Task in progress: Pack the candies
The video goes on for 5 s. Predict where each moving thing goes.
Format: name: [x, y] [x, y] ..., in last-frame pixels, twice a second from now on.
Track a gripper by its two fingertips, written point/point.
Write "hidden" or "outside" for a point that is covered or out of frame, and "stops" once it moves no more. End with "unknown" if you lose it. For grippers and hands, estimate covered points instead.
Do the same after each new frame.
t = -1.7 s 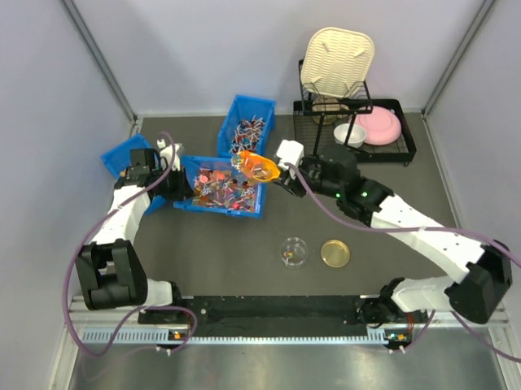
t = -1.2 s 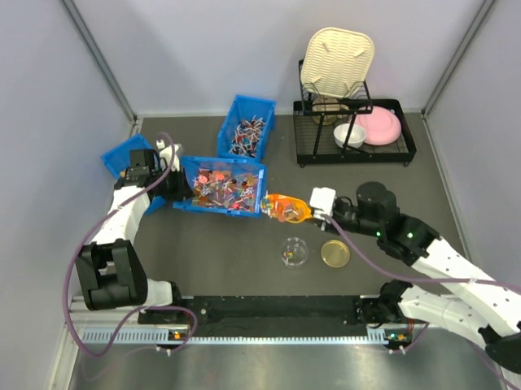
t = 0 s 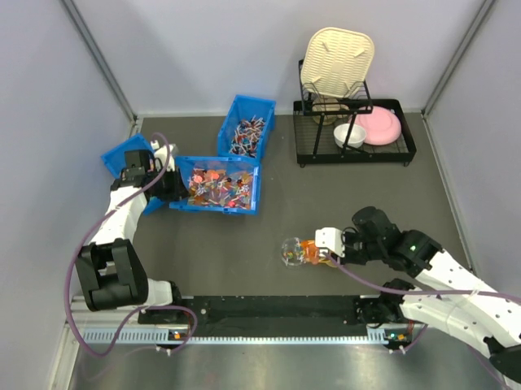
orange plastic scoop: [319, 253] [317, 252] [315, 251] [313, 250] [310, 248] [302, 243] [292, 231] [275, 205] [255, 183] [239, 190] [233, 196]
blue bin of flat lollipops: [217, 185] [217, 185] [217, 185] [217, 185] [217, 185] [217, 185] [217, 185] [217, 187] [217, 190] [216, 193] [216, 198]
clear round jar: [294, 253] [293, 253] [293, 253] [293, 253] [293, 253] [292, 250] [286, 240] [280, 231] stops
pink lollipop: hidden [297, 274] [312, 278] [325, 282] stops
robot's left gripper: [187, 195]/[190, 195] [187, 195]/[189, 195] [187, 195]/[190, 195] [187, 195]/[189, 195] [187, 195]/[189, 195] [187, 195]/[189, 195] [187, 195]/[189, 195] [188, 195]/[190, 195] [187, 198]/[189, 198] [185, 199]/[187, 199] [178, 207]/[180, 207]
robot's right gripper: [338, 254]/[338, 247] [338, 252]/[338, 245] [339, 250]/[338, 243] [340, 245]/[340, 238] [340, 244]/[339, 237] [328, 245]/[326, 239] [307, 229]/[305, 223] [300, 212]/[299, 205] [273, 184]/[272, 178] [250, 190]/[247, 184] [241, 203]/[239, 197]

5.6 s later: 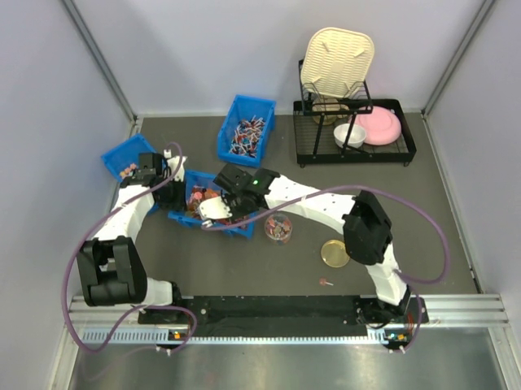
orange plastic scoop: [225, 203] [218, 200] [219, 196] [233, 194] [238, 183] [258, 188] [285, 220] [297, 231] [300, 231] [300, 228] [299, 226]
blue bin of flat lollipops: [215, 203] [212, 199] [214, 195] [217, 192] stops
robot's right gripper: [245, 209]/[243, 203] [225, 212]/[225, 206] [226, 211]/[227, 205] [242, 200]/[244, 195] [249, 188]/[251, 182] [267, 194]/[269, 188] [298, 225]/[299, 218] [310, 233]/[311, 227] [313, 234]/[314, 227] [315, 231]/[316, 225] [319, 228]/[320, 222]

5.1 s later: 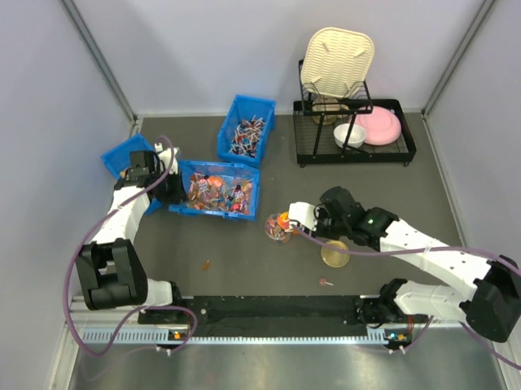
orange plastic scoop: [299, 225] [300, 225] [302, 224] [301, 221] [301, 221] [301, 223] [300, 223] [300, 223] [299, 221] [299, 216] [322, 185]
robot's right gripper: [319, 228]/[320, 222] [321, 228]/[322, 222] [322, 226]/[322, 219] [321, 224]/[321, 217] [321, 221]/[322, 215] [324, 225]/[324, 218] [323, 222]/[323, 216] [325, 222]/[324, 216] [321, 220]/[320, 213] [318, 217]/[318, 211] [338, 194]/[341, 189]

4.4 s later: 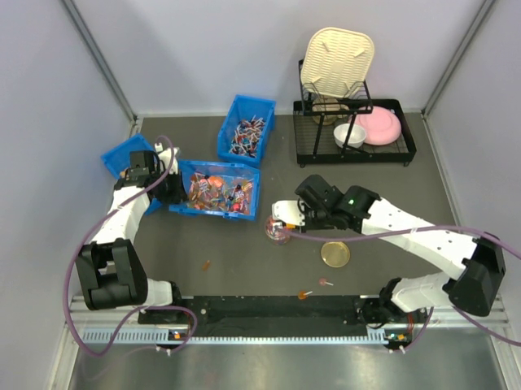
orange plastic scoop: [296, 220] [320, 186] [330, 177] [329, 178] [331, 180] [341, 183] [361, 186] [373, 193] [377, 201] [380, 206] [390, 207]
blue bin of flat lollipops: [216, 190] [215, 189] [215, 173] [227, 174] [226, 169] [223, 164] [220, 160] [217, 158] stops
blue bin of white-stick lollipops: [247, 130] [247, 130] [247, 130] [247, 129] [247, 127] [248, 124] [248, 121] stops
robot's left gripper: [186, 199]/[188, 199] [184, 199]/[186, 199] [183, 178]/[186, 179] [201, 178]/[203, 179] [192, 167]/[194, 168] [188, 167]/[191, 167] [185, 163]/[188, 163] [180, 159]/[185, 160] [171, 151]/[192, 153] [168, 141]/[195, 145] [170, 162]/[196, 172]
robot's right gripper: [318, 218]/[318, 212] [337, 195]/[340, 190] [341, 188]/[345, 184] [340, 189]/[344, 185] [340, 190]/[344, 186] [350, 193]/[355, 189] [368, 197]/[373, 193] [381, 202]/[386, 199] [381, 207]/[386, 203] [375, 214]/[393, 201] [366, 193]/[390, 173]

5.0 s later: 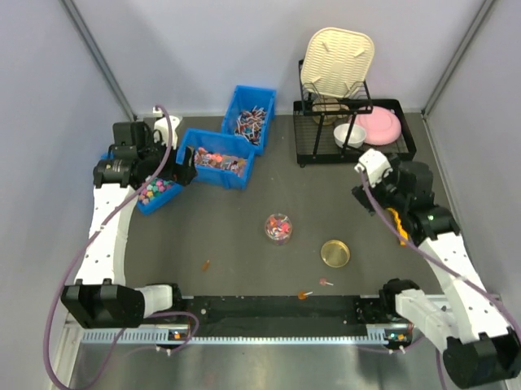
orange plastic scoop: [391, 207] [388, 205] [381, 205] [374, 207] [372, 209] [374, 207] [373, 209] [371, 212] stops
gold jar lid: [335, 253] [335, 253] hidden hidden hidden hidden hidden hidden [278, 231] [256, 225] [247, 225]
robot's left gripper: [170, 164]/[196, 174] [178, 187]/[202, 198] [182, 190]/[205, 200] [179, 188]/[202, 198] [180, 188]/[202, 198] [183, 188]/[205, 198] [194, 189]/[211, 204] [221, 182]/[227, 215] [246, 200]/[240, 235] [251, 210]/[245, 236] [249, 226]/[248, 231]
robot's right gripper: [363, 195]/[387, 175] [346, 226]/[362, 201] [339, 260]/[344, 234] [338, 270]/[339, 245] [340, 272]/[340, 252] [339, 268]/[339, 263] [333, 256]/[333, 256] [306, 243]/[306, 242] [286, 245]/[285, 244] [264, 234]/[264, 234] [259, 231]/[259, 230]

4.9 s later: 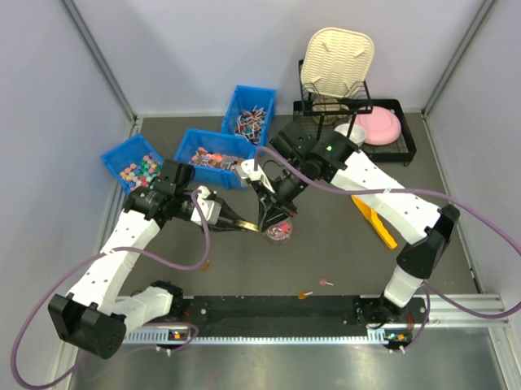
gold jar lid: [247, 226] [251, 222] [256, 194] [256, 176] [242, 158] [238, 163] [238, 166] [239, 173] [238, 180] [238, 182] [237, 184]
robot's left gripper: [250, 225]/[248, 230] [251, 223]/[250, 227] [255, 194]/[255, 198] [256, 175]/[257, 178] [241, 159]/[243, 160] [238, 164]/[239, 165] [238, 167]/[238, 167] [243, 174]/[244, 174] [247, 183]/[247, 183] stops
robot's right gripper: [259, 231]/[259, 231] [266, 226]/[260, 202] [284, 207]/[289, 175] [288, 194]/[301, 159] [288, 204]/[296, 169] [279, 214]/[284, 178] [262, 203]/[266, 167] [250, 202]/[253, 167] [244, 199]/[247, 165] [243, 201]/[245, 170] [243, 201]/[244, 170]

